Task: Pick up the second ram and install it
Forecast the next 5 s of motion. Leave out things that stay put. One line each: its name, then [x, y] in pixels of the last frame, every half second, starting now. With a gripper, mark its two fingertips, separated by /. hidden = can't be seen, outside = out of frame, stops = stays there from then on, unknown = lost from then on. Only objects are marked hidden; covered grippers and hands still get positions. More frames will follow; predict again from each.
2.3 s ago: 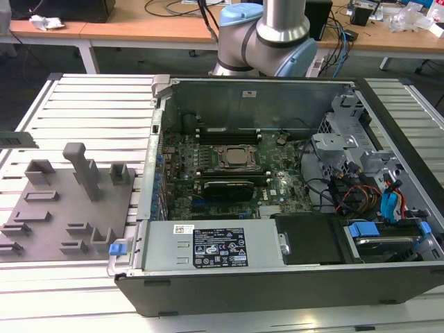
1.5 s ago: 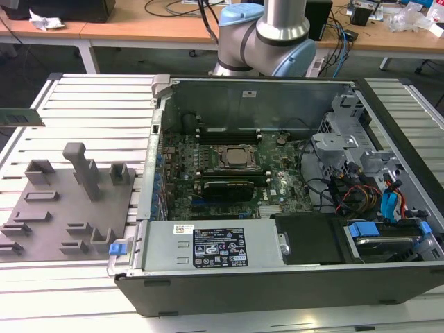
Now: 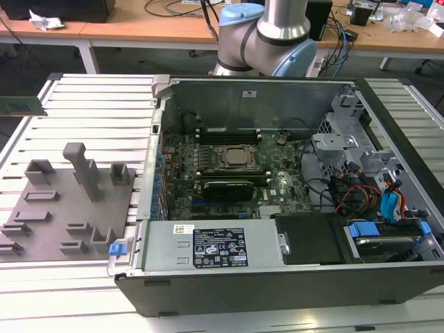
green RAM stick: [18, 106] [23, 106] [28, 106] [34, 106] [42, 106] [57, 106] [73, 106] [90, 106] [104, 106] [117, 106] [129, 106]
gripper: outside outside [3, 136]/[2, 138] [19, 135]/[18, 137] [31, 134]/[30, 136] [47, 133]/[47, 135] [62, 132]/[61, 134] [79, 131]/[78, 133] [92, 130]/[92, 132] [108, 129]/[107, 131] [118, 129]/[117, 130]

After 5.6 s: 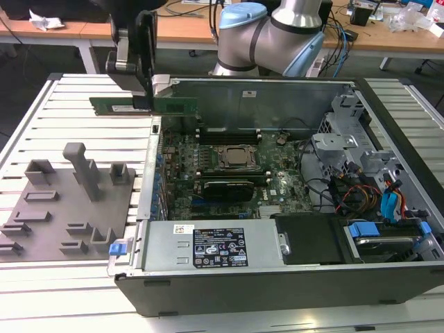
green RAM stick: [144, 106] [157, 106] [168, 106] [179, 105] [191, 102] [199, 100] [205, 100] [210, 100] [222, 101] [234, 101] [244, 101]
gripper: [133, 127]/[132, 129] [145, 127]/[145, 128] [158, 126]/[158, 128] [168, 125]/[168, 127] [179, 121]/[179, 123] [186, 116]/[186, 118] [194, 115]/[194, 117] [199, 117]/[199, 119] [211, 116]/[212, 117] [222, 114]/[222, 116] [233, 113]/[233, 115]

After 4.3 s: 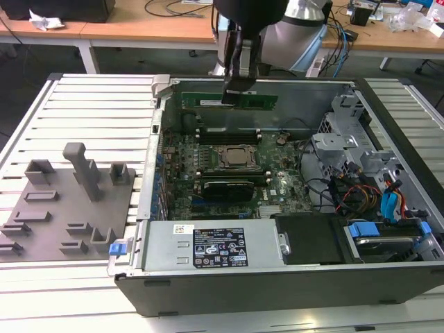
green RAM stick: [230, 101] [240, 101] [249, 101] [259, 101] [268, 102] [274, 103] [273, 107] [272, 110] [271, 114] [271, 117] [270, 119]
gripper: [219, 115]/[219, 116] [229, 114]/[230, 116] [239, 113]/[239, 115] [251, 112]/[251, 113] [261, 111]/[261, 113] [264, 117]/[264, 118] [262, 125]/[263, 127] [262, 127]/[262, 129] stops

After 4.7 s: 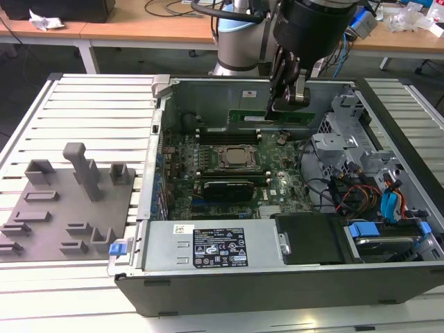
green RAM stick: [271, 117] [270, 121] [269, 123] [268, 123] [267, 123] [265, 124] [265, 126] [264, 129] [264, 132] [264, 135] [263, 137]
gripper: [262, 127]/[263, 129] [262, 130]/[262, 132] [261, 133]/[261, 135] [260, 132]/[260, 133] [259, 131]/[259, 133] [258, 133]/[258, 135] [258, 135]/[258, 137] [257, 138]/[258, 139] [257, 140]/[257, 142] [257, 144]/[257, 145] [256, 146]/[257, 147]

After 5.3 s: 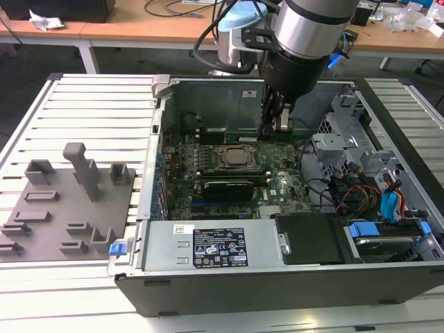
green RAM stick: [263, 138] [262, 137] [261, 136] [260, 133] [258, 133] [258, 134] [257, 135] [257, 136] [256, 137] [255, 141] [254, 145]
gripper: [256, 147]/[256, 149] [256, 146]/[256, 147] [254, 141]/[255, 143] [252, 140]/[252, 142] [251, 141]/[252, 142] [251, 142]/[252, 143] [251, 143]/[251, 144] [250, 144]/[250, 146] [249, 146]/[249, 148] [249, 149]/[249, 150] [249, 152]/[249, 153]

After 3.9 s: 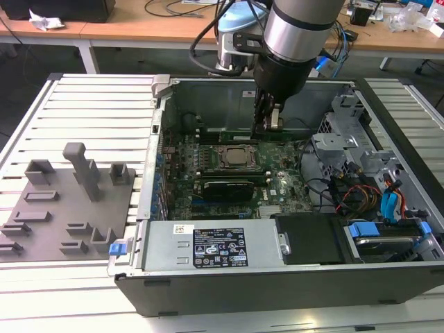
green RAM stick: [256, 137] [255, 140] [255, 144] [254, 148] [253, 151] [253, 155] [252, 157] [251, 160] [251, 162] [248, 163] [245, 165]
gripper: [249, 146]/[250, 147] [249, 148]/[249, 150] [249, 151]/[249, 153] [248, 157]/[248, 158] [248, 159]/[248, 160] [247, 162]/[248, 163] [247, 165]/[247, 166] [247, 167]/[247, 168] [247, 169]/[247, 171] [247, 170]/[247, 172] [244, 172]/[244, 174]

